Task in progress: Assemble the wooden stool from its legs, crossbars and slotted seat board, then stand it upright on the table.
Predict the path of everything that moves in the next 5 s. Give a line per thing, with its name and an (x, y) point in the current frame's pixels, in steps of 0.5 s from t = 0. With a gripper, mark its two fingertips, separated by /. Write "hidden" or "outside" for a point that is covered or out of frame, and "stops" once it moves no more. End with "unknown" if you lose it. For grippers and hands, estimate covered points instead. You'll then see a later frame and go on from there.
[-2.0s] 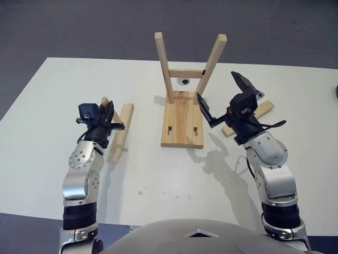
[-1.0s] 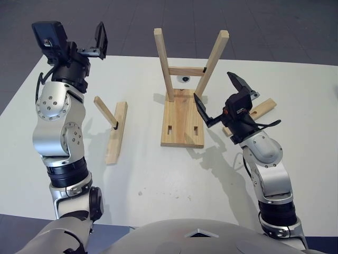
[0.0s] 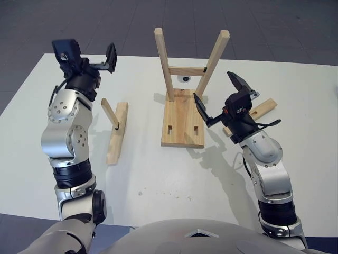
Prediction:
slotted wooden leg: (117, 132) (117, 133) (117, 133) (117, 133) (117, 133) (117, 132) (117, 132) (117, 131) (117, 131) (118, 123) (121, 84)
short wooden crossbar: (110, 113) (108, 114) (107, 115) (106, 115) (105, 114) (110, 113) (104, 112) (105, 113) (107, 112) (108, 105) (107, 68)
left gripper: (69, 43)/(112, 43) (81, 72)/(118, 72) (78, 72)/(115, 72) (75, 72)/(111, 71) (67, 68)/(105, 66) (59, 41)/(103, 39) (70, 52)/(111, 50) (70, 65)/(107, 64) (69, 66)/(110, 68) (96, 126)/(123, 130) (101, 93)/(126, 98)
right gripper: (193, 93)/(227, 72) (194, 94)/(228, 74) (194, 95)/(228, 75) (195, 95)/(228, 76) (197, 96)/(230, 77) (195, 97)/(227, 78) (193, 98)/(225, 79) (193, 98)/(225, 79) (194, 101)/(227, 82) (200, 101)/(231, 85) (207, 77)/(231, 69)

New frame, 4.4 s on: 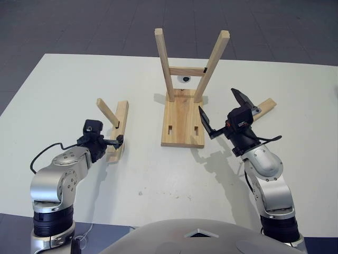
H-shaped wooden leg frame: (187, 69) (187, 69) (187, 69) (187, 69) (187, 69) (187, 69) (187, 69) (187, 69) (187, 69) (183, 70) (180, 71)
slotted wooden leg: (117, 131) (121, 92) (124, 53) (128, 13) (168, 28) (208, 44) (225, 64) (236, 86) (234, 109) (238, 111) (231, 106)
short wooden crossbar: (108, 113) (107, 76) (106, 39) (105, 2) (139, 17) (173, 32) (193, 54) (210, 78) (212, 100) (213, 104) (202, 108)
left gripper: (95, 133)/(122, 136) (100, 99)/(126, 105) (105, 66)/(129, 73) (110, 33)/(133, 42) (140, 47)/(158, 61) (170, 61)/(184, 79) (150, 63)/(169, 79) (117, 62)/(143, 73) (99, 67)/(130, 74) (101, 70)/(132, 77) (107, 72)/(137, 80)
right gripper: (199, 106)/(231, 88) (206, 82)/(231, 72) (213, 58)/(231, 56) (220, 33)/(231, 40) (227, 19)/(239, 25) (235, 4)/(246, 11) (246, 27)/(256, 33) (258, 58)/(266, 64) (253, 85)/(262, 90) (256, 88)/(264, 93) (241, 80)/(252, 86)

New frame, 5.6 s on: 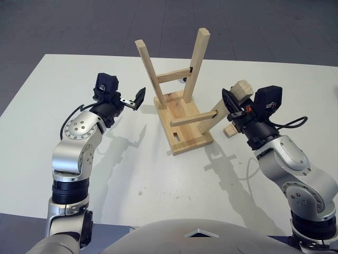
H-shaped wooden leg frame: (174, 73) (174, 74) (172, 74) (177, 72) (182, 70) (184, 69) stops
slotted wooden leg: (222, 110) (223, 108) (228, 104) (226, 106) stops
short wooden crossbar: (194, 119) (194, 116) (202, 115) (196, 115) (193, 113) stops
slotted wooden leg: (250, 117) (250, 117) (250, 117) (249, 117) (249, 116) (249, 116) (250, 116) (247, 108) (233, 65) (219, 22) (210, 27)
left gripper: (116, 77)/(145, 87) (119, 79)/(147, 92) (119, 80)/(147, 93) (121, 82)/(149, 94) (117, 82)/(146, 93) (116, 87)/(144, 95) (119, 95)/(147, 99) (123, 91)/(151, 94) (135, 46)/(163, 47) (147, 0)/(174, 0) (165, 0)/(182, 0)
right gripper: (223, 89)/(236, 87) (224, 87)/(236, 86) (250, 42)/(272, 44) (237, 42)/(264, 45) (281, 32)/(305, 48) (295, 50)/(314, 70) (265, 92)/(280, 101) (237, 117)/(251, 116) (222, 78)/(242, 68) (207, 39)/(233, 20) (205, 49)/(228, 29)

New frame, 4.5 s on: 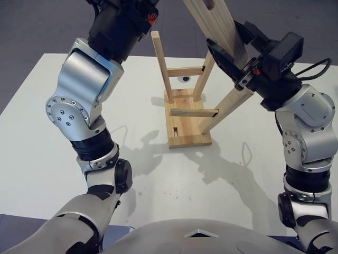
slotted wooden seat board: (187, 117) (187, 117) (187, 117) (187, 117) (185, 118) (178, 121) stops
H-shaped wooden leg frame: (186, 69) (186, 69) (186, 69) (186, 69) (186, 70) (188, 72) (189, 72) (192, 73) (195, 73) (198, 73) (201, 73)
slotted wooden leg: (225, 108) (225, 108) (225, 108) (225, 108) (221, 110) (204, 117) (204, 118) (201, 119) (198, 119) stops
short wooden crossbar: (194, 113) (194, 113) (194, 113) (194, 113) (190, 113) (174, 114) (173, 114) (171, 113) (170, 111) (168, 110) (169, 108)
slotted wooden leg: (219, 22) (210, 27) (204, 29) (175, 32) (121, 57) (116, 77) (119, 77) (126, 82) (133, 86) (139, 90) (141, 91)
left gripper: (147, 0)/(174, 0) (165, 0)/(182, 0) (166, 0)/(179, 0) (136, 0)/(149, 0) (100, 25)/(116, 22) (99, 53)/(113, 52) (101, 53)/(116, 51) (109, 57)/(123, 56) (116, 62)/(131, 62) (123, 66)/(137, 66) (126, 67)/(140, 67)
right gripper: (207, 39)/(233, 20) (205, 49)/(228, 29) (203, 58)/(225, 35) (221, 55)/(249, 37) (237, 68)/(271, 55) (220, 84)/(249, 64) (209, 110)/(217, 77) (202, 112)/(210, 84) (195, 113)/(203, 92) (190, 114)/(198, 98) (190, 112)/(198, 97)

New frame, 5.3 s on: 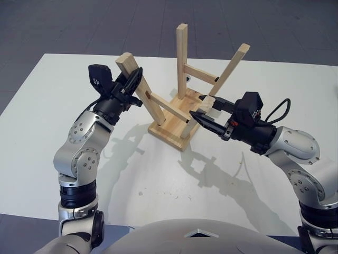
slotted wooden seat board: (178, 119) (178, 119) (178, 119) (177, 118) (175, 118) (175, 118) (176, 118) (178, 118) (187, 122) (204, 135) (204, 135)
H-shaped wooden leg frame: (202, 73) (202, 73) (201, 72) (200, 72) (195, 71) (195, 71) (196, 71) (199, 71) (213, 77) (237, 92) (236, 91)
slotted wooden leg: (196, 118) (196, 118) (197, 118) (196, 118) (194, 117) (194, 117) (194, 116) (197, 117) (204, 125) (216, 144) (216, 144)
short wooden crossbar: (170, 107) (170, 107) (170, 108) (169, 108) (167, 108) (167, 108) (167, 107) (170, 107) (177, 111) (191, 124) (191, 125)
slotted wooden leg: (143, 91) (143, 91) (144, 92) (144, 92) (143, 93) (143, 94) (143, 93) (146, 93) (155, 93) (172, 102) (172, 103)
left gripper: (127, 68)/(142, 67) (128, 67)/(143, 67) (131, 69)/(145, 69) (132, 70)/(146, 70) (130, 71)/(144, 71) (131, 73)/(145, 73) (131, 72)/(146, 72) (135, 72)/(149, 72) (145, 72)/(160, 74) (165, 80)/(179, 84) (165, 80)/(179, 85)
right gripper: (190, 112)/(199, 97) (190, 112)/(199, 97) (192, 112)/(201, 97) (191, 112)/(199, 97) (188, 112)/(196, 96) (189, 114)/(197, 97) (195, 105)/(208, 88) (204, 50)/(221, 38) (189, 73)/(204, 52) (187, 66)/(198, 55) (185, 84)/(196, 68)

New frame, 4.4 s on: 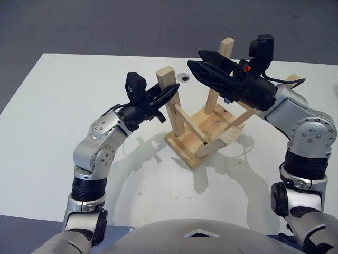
slotted wooden leg: (215, 144) (216, 144) (217, 144) (218, 144) (221, 146) (225, 150) (209, 145) (198, 141) (204, 142) (194, 139) (191, 138)
short wooden crossbar: (191, 124) (191, 124) (192, 125) (192, 126) (196, 128) (198, 132) (188, 126) (180, 122) (185, 124) (179, 119) (177, 118)
slotted wooden leg: (172, 102) (172, 103) (172, 103) (172, 104) (176, 106) (176, 110) (170, 104) (165, 99) (169, 101) (166, 97) (165, 96)
left gripper: (165, 80)/(179, 84) (165, 80)/(179, 85) (164, 81)/(178, 85) (165, 82)/(179, 86) (169, 86)/(184, 90) (164, 84)/(182, 87) (135, 37)/(164, 39) (118, 3)/(155, 5) (151, 17)/(185, 27) (115, 4)/(140, 6) (108, 1)/(123, 1)
right gripper: (187, 62)/(198, 52) (185, 81)/(197, 65) (183, 99)/(195, 79) (181, 113)/(196, 89) (190, 94)/(207, 73) (211, 38)/(235, 25) (213, 35)/(238, 24) (212, 38)/(238, 28) (201, 61)/(226, 50) (213, 81)/(225, 65) (195, 141)/(203, 111)

